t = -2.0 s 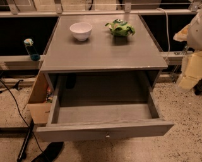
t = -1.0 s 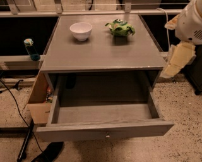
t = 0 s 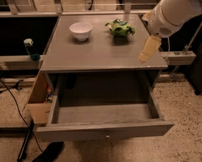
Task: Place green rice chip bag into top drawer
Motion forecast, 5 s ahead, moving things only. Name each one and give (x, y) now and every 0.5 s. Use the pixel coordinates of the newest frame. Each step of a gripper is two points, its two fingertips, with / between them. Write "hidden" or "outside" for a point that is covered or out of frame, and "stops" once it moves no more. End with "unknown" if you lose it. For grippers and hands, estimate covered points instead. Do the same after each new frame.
robot gripper: (142, 61)/(142, 18) (142, 61)/(143, 17) (142, 60)/(144, 16) (137, 54)/(139, 9) (132, 47)/(134, 3) (128, 44)/(131, 2) (125, 41)/(129, 3) (125, 42)/(129, 5) (125, 43)/(130, 8) (124, 44)/(130, 11) (122, 43)/(129, 11)

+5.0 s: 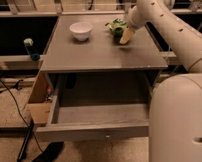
green rice chip bag: (121, 28) (121, 27) (121, 27) (122, 27) (122, 27) (124, 27) (125, 27) (126, 28) (127, 28) (127, 29) (128, 32)
robot gripper: (122, 43)/(129, 11) (122, 38)/(127, 17) (122, 33)/(125, 23) (124, 31)/(126, 22) (125, 29)/(127, 21) (126, 27)/(128, 20) (129, 27)/(131, 18) (133, 27)/(135, 17) (134, 27)/(135, 16) (136, 30)/(136, 18) (140, 33)/(139, 21)

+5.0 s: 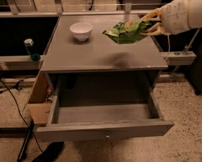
green rice chip bag: (128, 32) (129, 41) (132, 45) (130, 49) (128, 60) (128, 72) (128, 84) (124, 91) (121, 94) (117, 94) (112, 95)
robot gripper: (140, 33)/(139, 21) (146, 44)/(141, 31) (151, 49)/(144, 36) (149, 53)/(141, 40) (148, 64)/(140, 52) (149, 75)/(140, 64) (151, 84)/(141, 75) (147, 92)/(136, 84) (142, 95)/(131, 88) (137, 96)/(127, 89) (129, 96)/(121, 90)

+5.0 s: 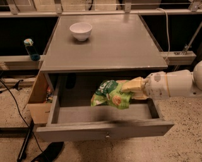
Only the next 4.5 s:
green rice chip bag: (112, 95) (111, 95) (109, 96) (107, 96) (104, 95) (102, 95) (99, 96) (97, 98) (96, 100) (94, 101)
robot gripper: (129, 96)/(121, 90) (128, 97)/(119, 90) (126, 97)/(117, 91) (123, 97)/(115, 91) (120, 96)/(112, 91) (116, 96)/(108, 91) (112, 96)/(105, 92) (111, 98)/(104, 95) (109, 100)/(102, 97) (108, 102)/(101, 99)

